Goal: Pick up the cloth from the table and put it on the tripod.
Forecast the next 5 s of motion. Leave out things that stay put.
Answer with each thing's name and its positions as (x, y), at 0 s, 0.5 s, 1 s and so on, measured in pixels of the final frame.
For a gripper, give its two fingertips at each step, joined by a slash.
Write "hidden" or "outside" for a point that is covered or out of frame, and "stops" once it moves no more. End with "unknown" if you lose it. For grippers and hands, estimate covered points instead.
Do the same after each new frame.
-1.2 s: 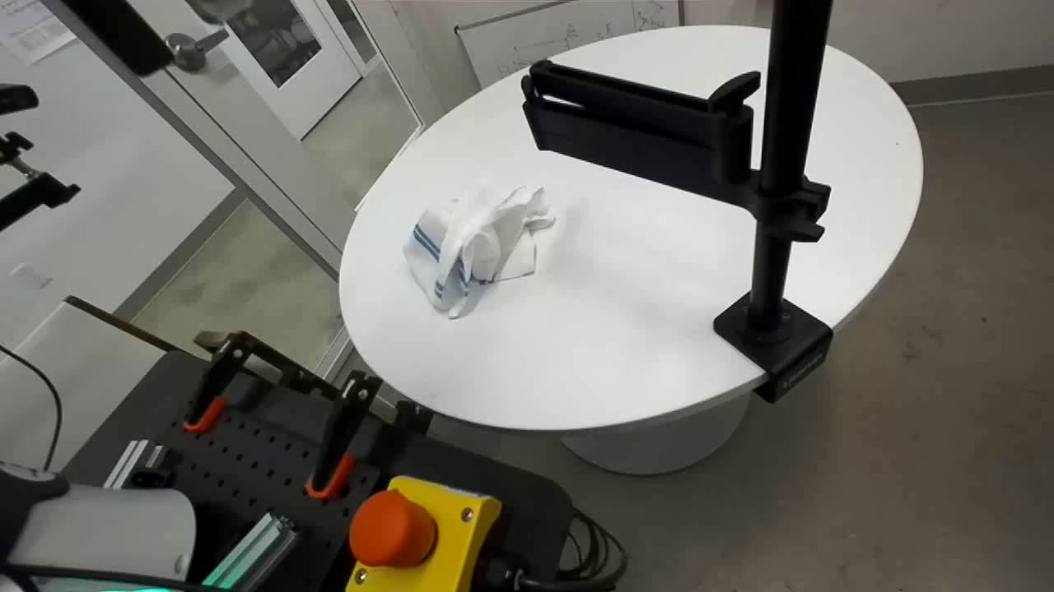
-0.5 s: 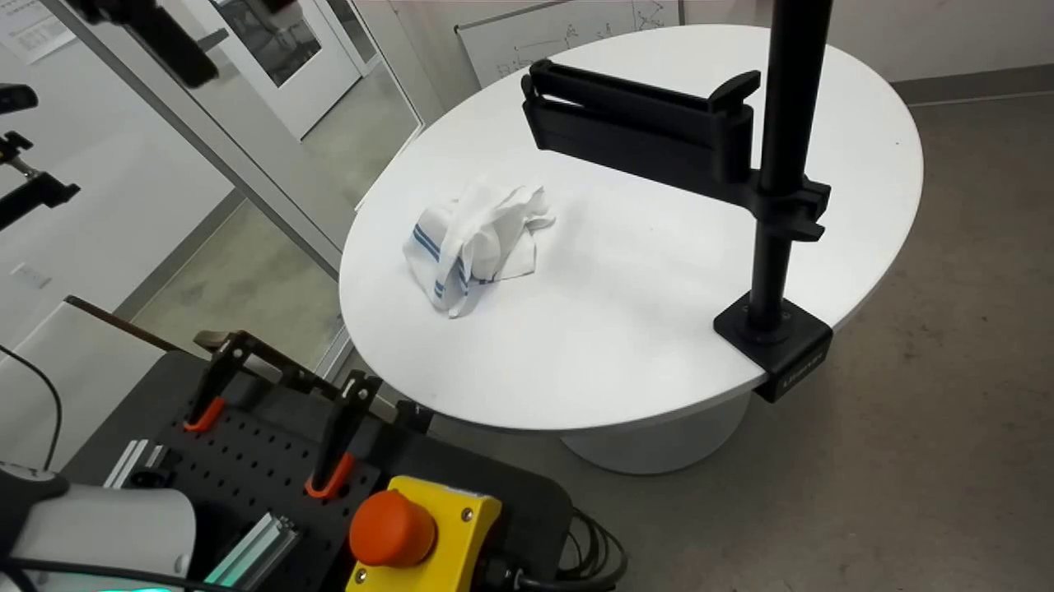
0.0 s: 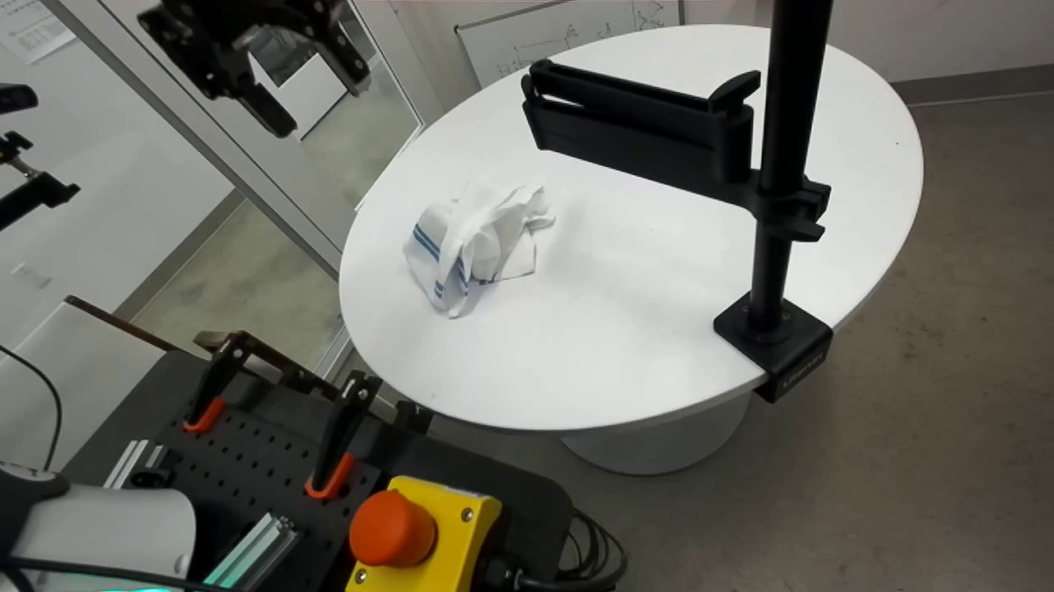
white cloth with blue stripes: (473, 243) (473, 243) (473, 243) (473, 243) (474, 243) (476, 243) (473, 240) (455, 232) (432, 189) (453, 137) (516, 106)
gripper: (364, 88)/(296, 130) (395, 135)/(339, 165) (429, 140)/(382, 169) (449, 166)/(406, 186) (463, 201)/(429, 213) (465, 225)/(455, 228) (463, 217)/(462, 218) (427, 191)/(425, 192) (390, 134)/(388, 134) outside outside

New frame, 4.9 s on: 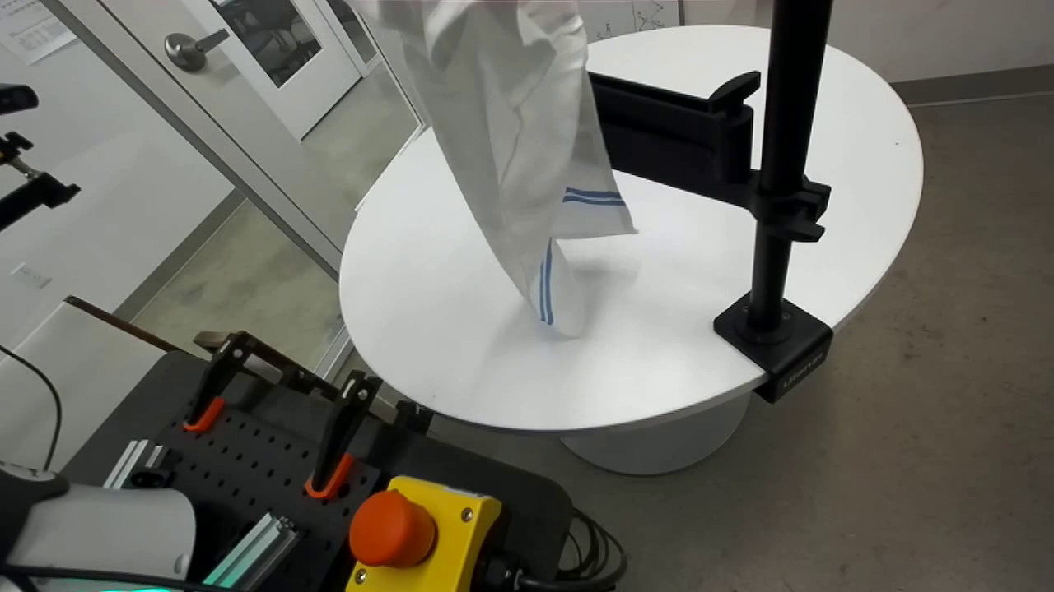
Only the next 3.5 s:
white cloth with blue stripes: (507, 107) (572, 99) (601, 98) (618, 112) (639, 160) (638, 176) (636, 192) (636, 202)

